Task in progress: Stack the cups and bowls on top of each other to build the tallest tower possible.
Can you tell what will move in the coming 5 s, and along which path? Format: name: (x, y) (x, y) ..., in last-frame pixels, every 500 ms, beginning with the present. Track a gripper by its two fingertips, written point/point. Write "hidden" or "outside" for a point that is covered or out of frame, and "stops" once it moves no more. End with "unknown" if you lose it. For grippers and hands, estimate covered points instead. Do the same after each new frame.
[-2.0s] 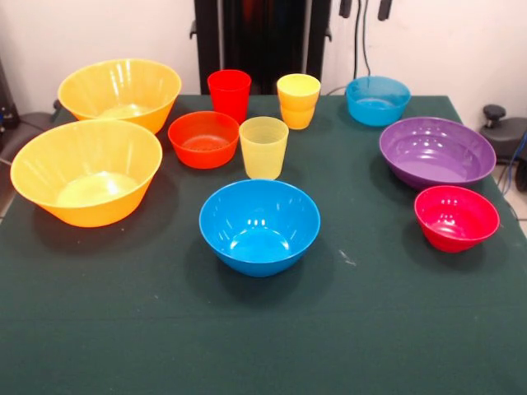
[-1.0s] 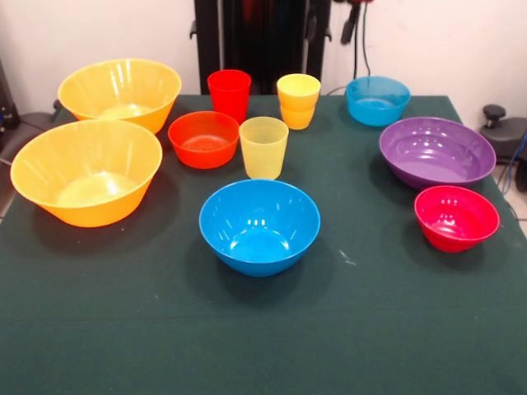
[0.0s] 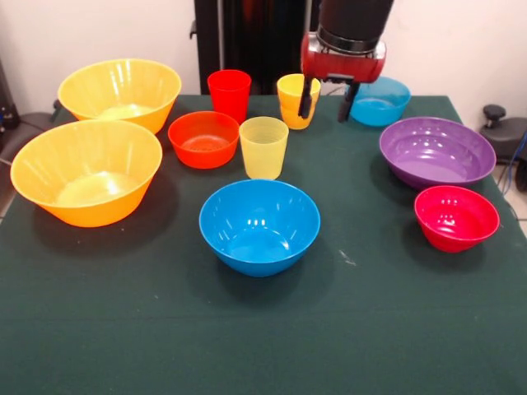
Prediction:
purple bowl: (437, 154) (437, 154) (437, 154) (437, 154) (437, 154) (437, 154) (436, 153) (429, 145) (431, 148) (434, 161) (434, 161)
gripper: (340, 121)/(311, 118) (344, 131)/(316, 128) (359, 127)/(333, 125) (357, 117)/(332, 115) (369, 119)/(344, 116) (400, 116)/(376, 113) (390, 138)/(365, 134) (380, 159)/(355, 155) (385, 156)/(360, 152) (389, 148)/(364, 144) (392, 146)/(368, 142)

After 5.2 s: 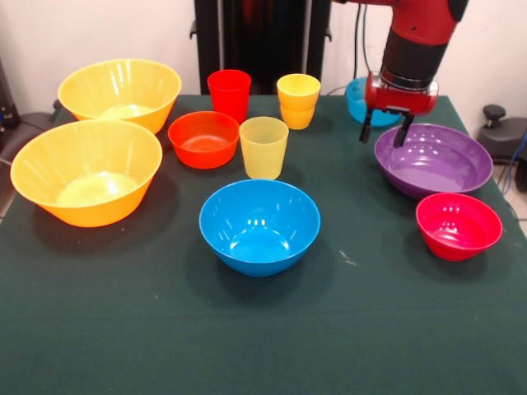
purple bowl: (434, 161) (434, 161) (434, 161) (431, 156) (427, 148) (427, 149) (427, 152) (433, 160) (437, 164) stops
gripper: (395, 146)/(371, 143) (400, 147)/(376, 143) (397, 148)/(372, 144) (396, 149)/(372, 146) (394, 150)/(371, 147) (394, 150)/(371, 146) (395, 150)/(372, 146) (404, 144)/(379, 140) (414, 144)/(389, 140) (422, 154)/(395, 150) (424, 158)/(397, 154)

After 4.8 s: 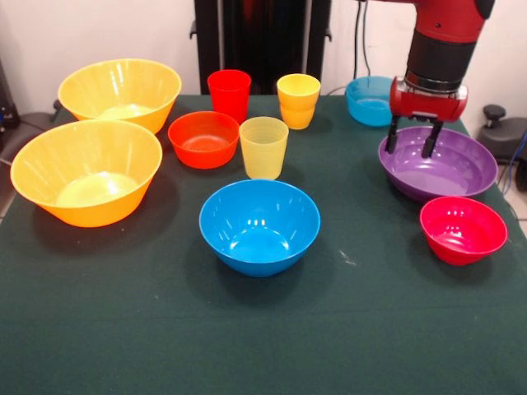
purple bowl: (438, 165) (438, 165) (438, 165) (438, 165) (438, 165) (438, 165) (438, 165) (438, 165) (438, 165) (447, 170) (451, 171)
gripper: (424, 157)/(397, 153) (423, 158)/(397, 154) (421, 158)/(394, 154) (418, 159)/(391, 154) (413, 158)/(386, 154) (405, 160)/(378, 155) (401, 159)/(374, 154) (396, 163)/(370, 158) (396, 171)/(369, 167) (390, 169)/(390, 169) (393, 166)/(393, 166)

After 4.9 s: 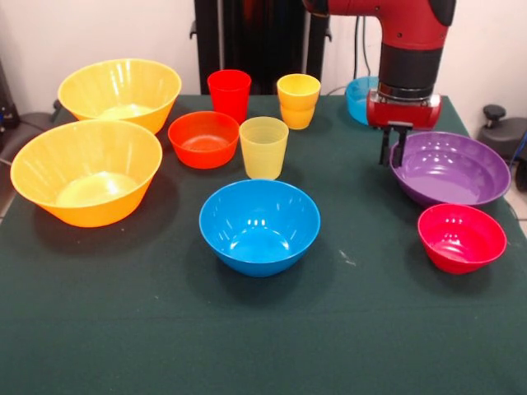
purple bowl: (450, 171) (455, 169) (445, 156) (441, 121) (432, 104) (394, 111) (350, 121) (321, 148) (326, 161) (324, 167) (327, 172)
gripper: (393, 166)/(393, 166) (399, 160)/(399, 160) (401, 127)/(401, 127) (394, 86)/(394, 86) (379, 68)/(379, 68) (337, 74)/(337, 74) (281, 85)/(281, 85) (261, 113)/(261, 113) (270, 131)/(270, 131) (266, 136)/(266, 136) (266, 140)/(266, 140)

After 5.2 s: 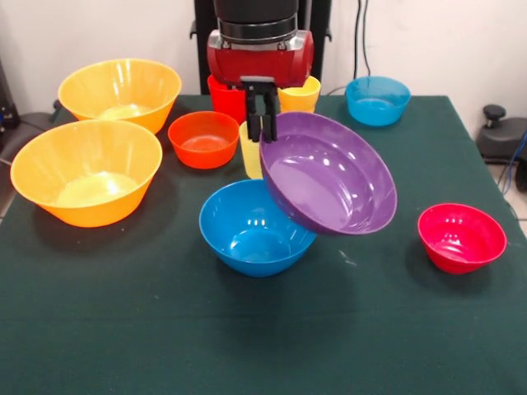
purple bowl: (328, 174) (296, 179) (252, 173) (258, 178) (273, 185) (274, 188) (276, 188) (276, 188) (259, 201) stops
gripper: (264, 142)/(264, 142) (231, 147)/(231, 147) (197, 143)/(197, 143) (202, 148)/(202, 148) (218, 155)/(218, 155) (220, 157)/(220, 157) (221, 158)/(221, 158) (221, 158)/(221, 158) (233, 150)/(210, 149) (239, 153)/(208, 151) (244, 153)/(212, 152)

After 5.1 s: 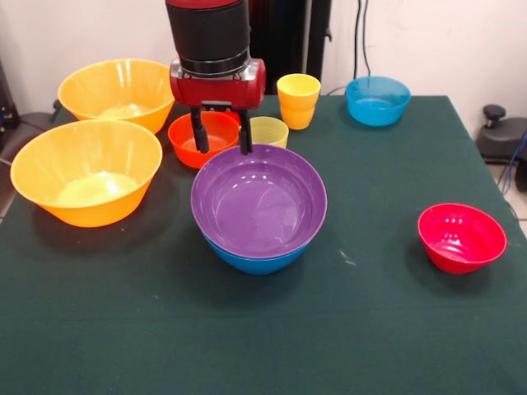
gripper: (244, 153)/(212, 152) (244, 153)/(212, 152) (238, 160)/(206, 158) (236, 177)/(206, 176) (237, 180)/(208, 179) (238, 179)/(208, 179) (236, 178)/(206, 177) (242, 168)/(211, 167) (291, 156)/(261, 157) (306, 148)/(278, 149) (289, 147)/(260, 148)

